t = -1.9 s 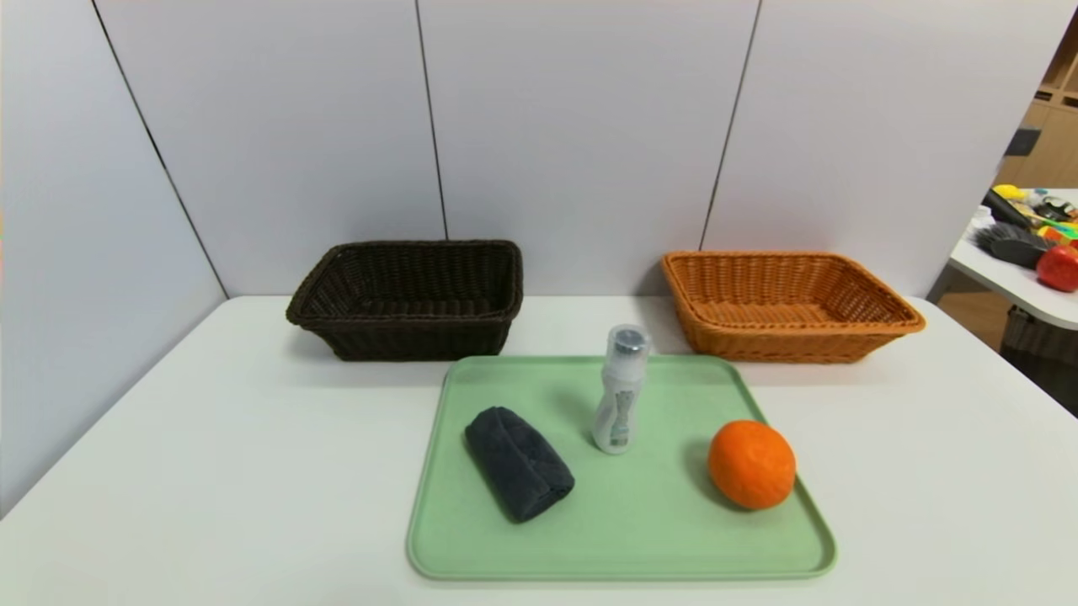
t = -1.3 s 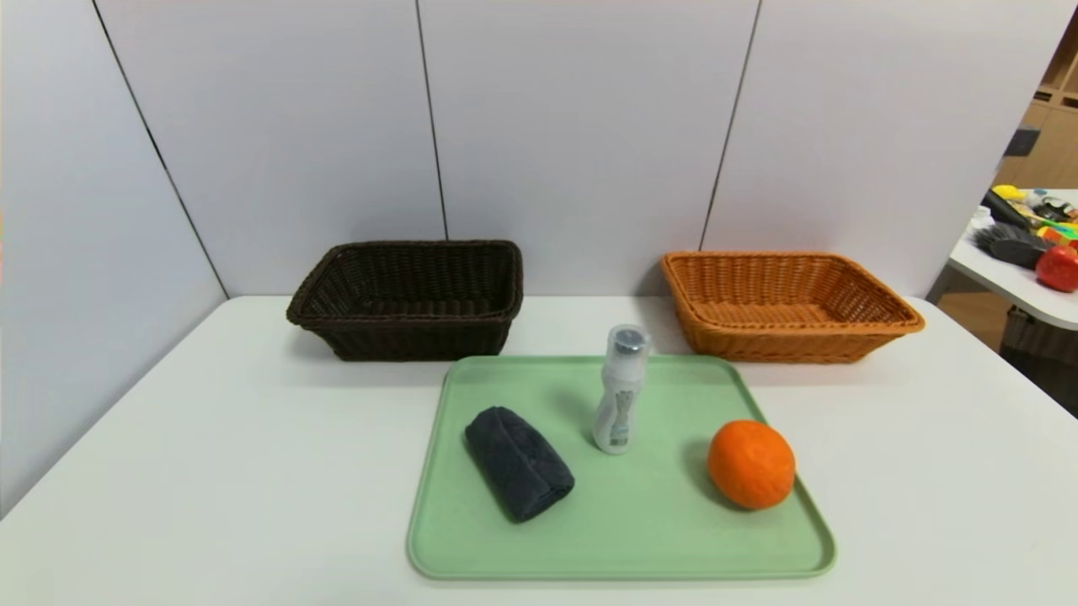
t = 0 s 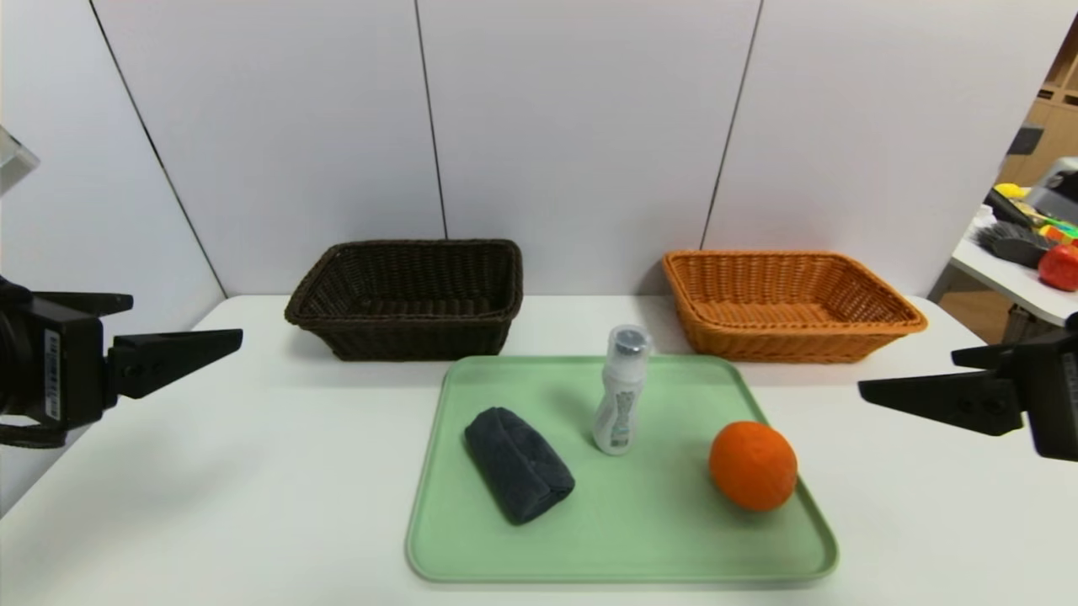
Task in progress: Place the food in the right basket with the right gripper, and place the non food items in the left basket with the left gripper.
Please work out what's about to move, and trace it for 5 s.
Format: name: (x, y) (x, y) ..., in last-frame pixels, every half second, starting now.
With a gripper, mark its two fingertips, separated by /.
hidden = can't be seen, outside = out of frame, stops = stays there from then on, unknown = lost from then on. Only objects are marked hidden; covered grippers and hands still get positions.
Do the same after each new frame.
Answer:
orange fruit: (751, 465) (751, 465) (751, 465) (751, 465) (751, 465) (751, 465) (751, 465) (751, 465) (749, 468) (747, 450) (766, 330)
robot's left gripper: (129, 303)/(235, 330) (148, 326)/(251, 354) (155, 337)/(255, 366) (156, 340)/(257, 370) (168, 334)/(267, 362) (183, 339)/(280, 366) (190, 341)/(285, 369) (196, 334)/(292, 360) stops
robot's right gripper: (865, 395)/(952, 361) (769, 466)/(857, 429) (733, 464)/(828, 440) (720, 473)/(813, 449) (705, 470)/(796, 450) (708, 471)/(798, 453) (700, 466)/(788, 449) (697, 472)/(784, 455) (708, 475)/(769, 462) (709, 467)/(770, 455) (694, 326)/(757, 324)

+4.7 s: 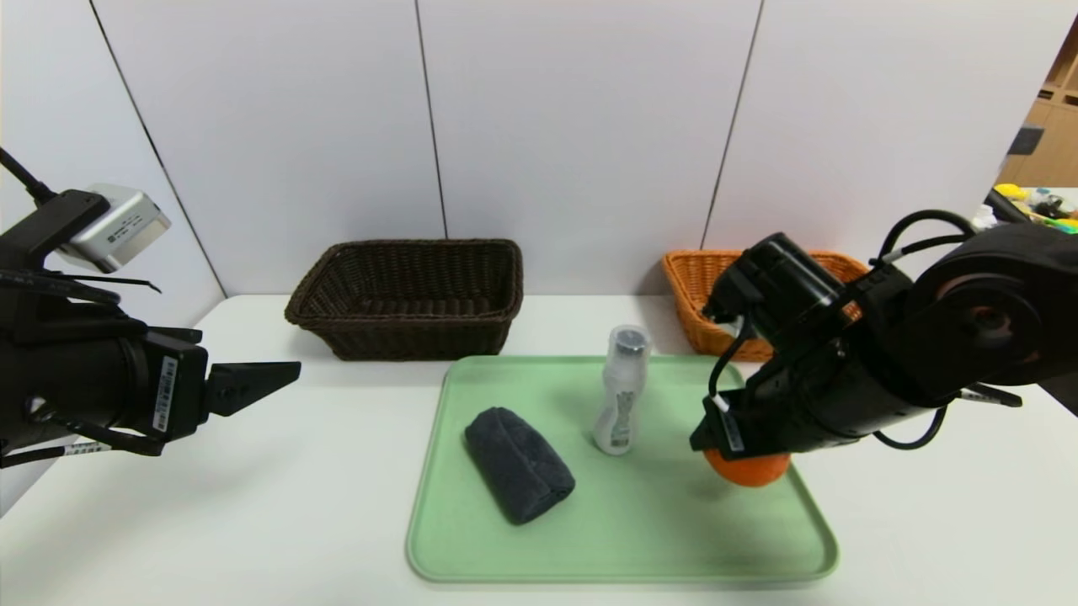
orange fruit: (746, 441) (777, 274) (803, 229) (793, 260) (778, 278) (728, 296) (746, 311) stops
robot's left gripper: (199, 336)/(294, 362) (197, 336)/(292, 362) (200, 337)/(295, 364) (206, 340)/(300, 367) (204, 344)/(298, 372) (200, 346)/(294, 374) (196, 339)/(291, 367) (196, 336)/(292, 365) (186, 353)/(284, 385) (168, 374)/(268, 409) (311, 356)/(394, 414)
robot's right gripper: (705, 445)/(766, 433) (714, 262)/(776, 266) (765, 235)/(821, 244) (758, 264)/(807, 268) (752, 277)/(805, 280) (749, 274)/(813, 278) (763, 233)/(837, 238) (814, 179)/(907, 185) (861, 278)/(962, 270) (900, 372)/(1007, 352) (942, 379)/(1052, 358)

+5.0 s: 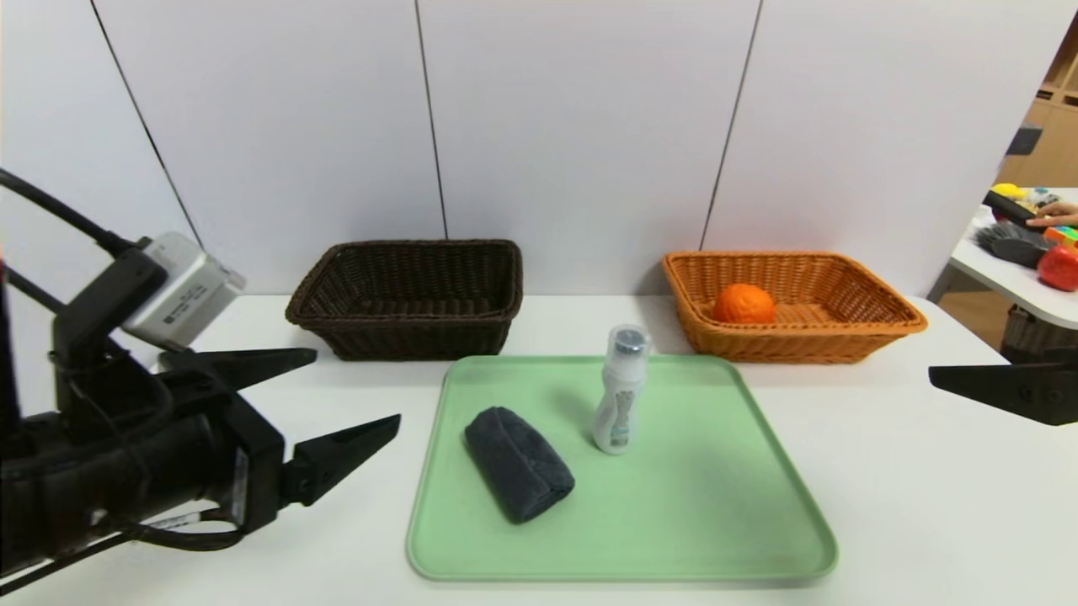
white plastic bottle: (620, 391) (620, 391) (620, 391) (620, 391) (620, 391) (620, 391) (620, 391) (621, 389) (624, 377) (626, 363) (622, 301)
robot's left gripper: (311, 356)/(394, 414) (473, 360)/(553, 419) (555, 381)/(636, 434) (585, 385)/(666, 431) (589, 374)/(670, 415) (593, 370)/(673, 408) (595, 373)/(673, 410) (609, 376)/(657, 398) (619, 380)/(645, 392) (617, 365)/(645, 378) (617, 304)/(648, 315)
robot's right gripper: (942, 379)/(1052, 358) (951, 372)/(1063, 352) (959, 372)/(1070, 354) (969, 382)/outside (964, 393)/(1073, 372) (964, 398)/(1073, 377) (967, 406)/(1076, 384) (969, 408)/outside (972, 426)/outside (975, 434)/outside (979, 450)/outside

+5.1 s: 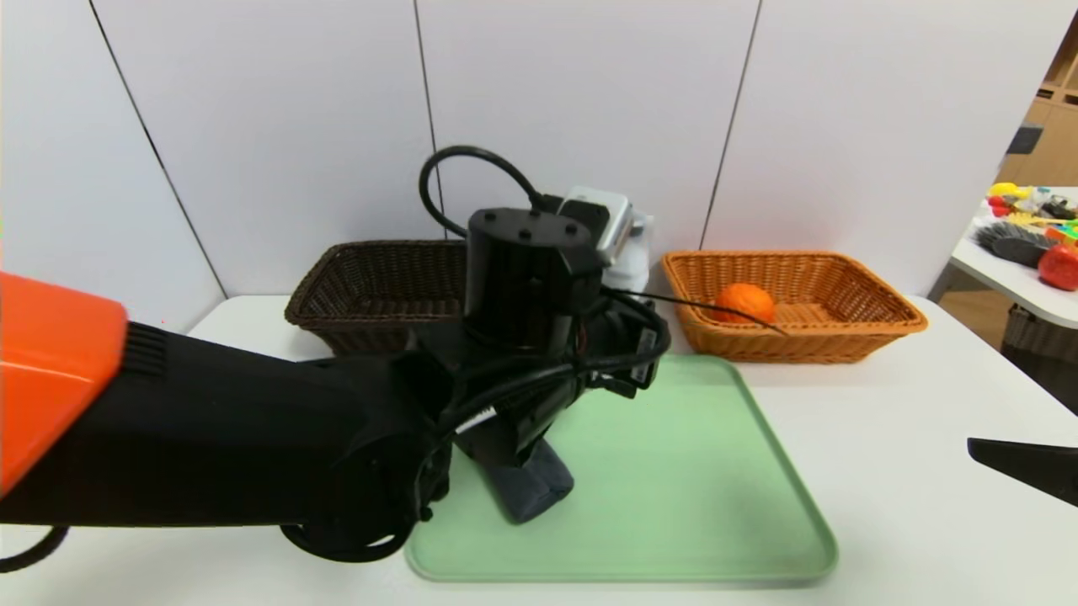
white plastic bottle: (622, 291) (458, 205) (398, 203) (364, 208) (391, 255) (419, 275) (426, 276) (426, 276) (426, 276) (426, 276) hidden
robot's left gripper: (613, 290)/(645, 300) (459, 203)/(487, 206) (365, 199)/(392, 200) (362, 205)/(389, 206) (360, 217)/(398, 218) (350, 237)/(408, 239) (347, 224)/(414, 226) (345, 194)/(430, 203) (319, 299)/(427, 301) (364, 384)/(473, 374) (442, 426)/(547, 408)
robot's right gripper: (981, 451)/outside (984, 453)/outside (957, 415)/(1070, 391) (943, 375)/(1060, 352) (952, 375)/(1072, 355) (961, 376)/outside (962, 372)/outside (971, 376)/outside (972, 391)/outside (972, 405)/outside (977, 428)/outside

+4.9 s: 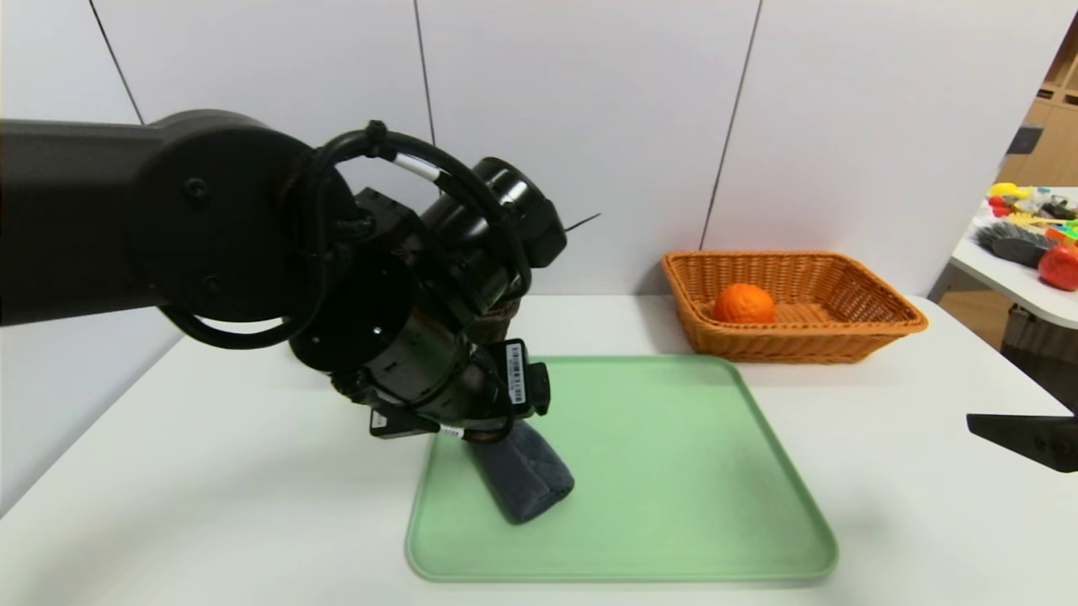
rolled dark gray towel: (519, 463) (519, 463) (519, 463) (519, 463) (519, 463) (522, 464) (478, 404) (424, 328) (369, 253) (367, 267) (369, 276)
robot's left gripper: (429, 415)/(534, 398) (458, 442)/(558, 420) (463, 460)/(558, 437) (466, 464)/(553, 438) (475, 462)/(560, 436) (494, 460)/(542, 446) (510, 441)/(522, 438) (483, 366)/(497, 362) (357, 235)/(369, 232) (357, 252)/(367, 250) (361, 267)/(371, 265)
robot's right gripper: (976, 425)/outside (977, 436)/outside (977, 438)/outside (977, 445)/outside (975, 454)/outside (976, 453)/outside (975, 456)/outside (975, 459)/outside (976, 454)/outside (985, 459)/outside (964, 425)/outside

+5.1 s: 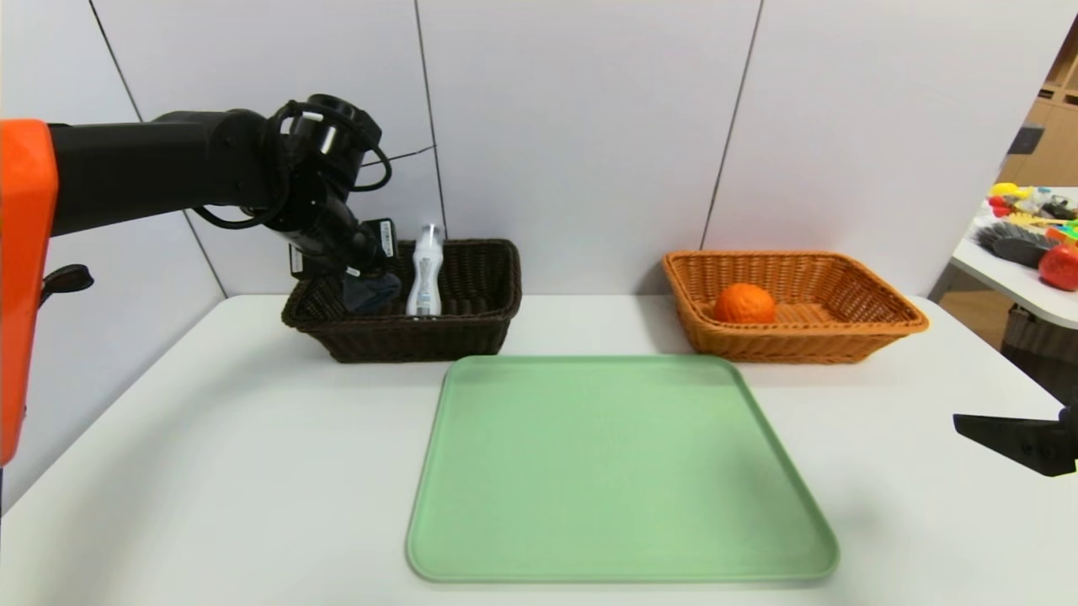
rolled dark gray towel: (369, 278) (373, 290) (377, 301) (375, 307) stops
robot's left gripper: (361, 267)/(372, 266) (364, 273)/(374, 272) (372, 289)/(382, 288) (370, 297)/(379, 296) (352, 298)/(396, 292) (336, 270)/(398, 261) (288, 260)/(377, 249) (155, 279)/(277, 262) outside outside outside
robot's right gripper: (960, 429)/(1074, 399) (945, 439)/(1054, 405) (951, 439)/(1061, 405) (951, 441)/(1061, 408) (950, 446)/(1060, 413) (947, 456)/(1056, 422) (947, 439)/(1058, 408) (1003, 434)/outside outside outside outside

